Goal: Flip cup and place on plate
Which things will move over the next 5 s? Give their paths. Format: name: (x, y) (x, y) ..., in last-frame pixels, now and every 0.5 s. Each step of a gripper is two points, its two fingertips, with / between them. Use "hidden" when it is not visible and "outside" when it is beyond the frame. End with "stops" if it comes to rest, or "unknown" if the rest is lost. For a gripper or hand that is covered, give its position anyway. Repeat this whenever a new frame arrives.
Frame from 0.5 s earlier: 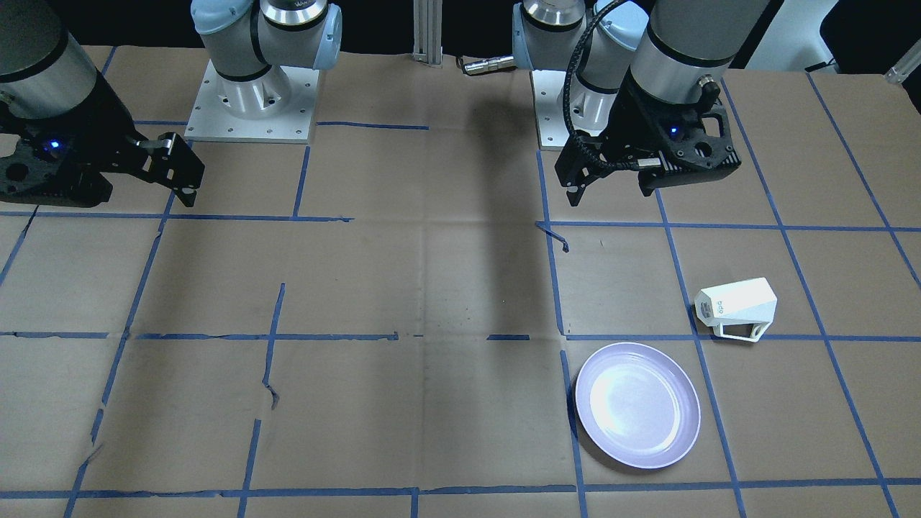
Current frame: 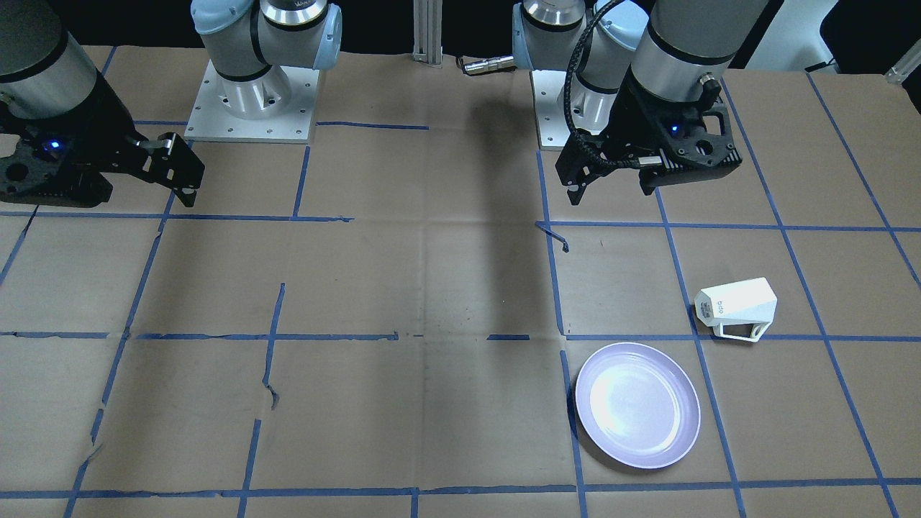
white faceted cup with handle: (737, 305) (737, 305) (737, 305) (737, 305) (737, 305) (737, 305) (737, 305) (737, 305) (746, 296) (760, 283) (775, 270)
robot's left gripper: (640, 191)/(575, 200) (676, 199)/(611, 209) (826, 218)/(765, 223) outside/(868, 203) (887, 237)/(858, 225) (822, 279)/(820, 258) (772, 298)/(783, 274) (750, 299)/(769, 276) (753, 305)/(769, 287) (757, 297)/(758, 295) (781, 278)/(782, 276)

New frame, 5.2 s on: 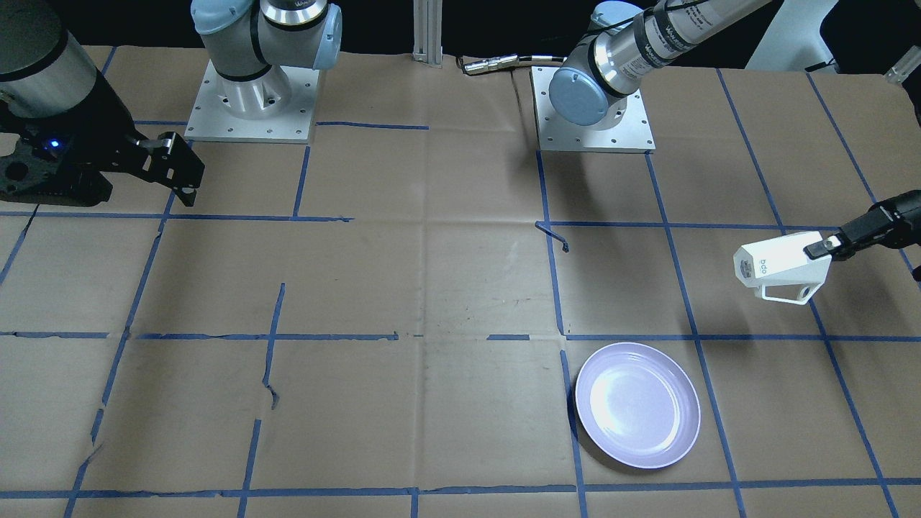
white faceted cup with handle: (781, 263) (802, 228) (762, 243) (727, 284) (692, 327) (660, 366) (654, 370) (648, 373) stops
robot's left gripper: (804, 255)/(805, 254) (824, 222)/(825, 221) (770, 241)/(768, 240) (686, 275)/(683, 275) (656, 312)/(652, 312) (637, 368)/(634, 368) (631, 381)/(626, 382) (650, 374)/(610, 382) (657, 301)/(597, 310) (638, 208)/(574, 212) (647, 194)/(581, 200)

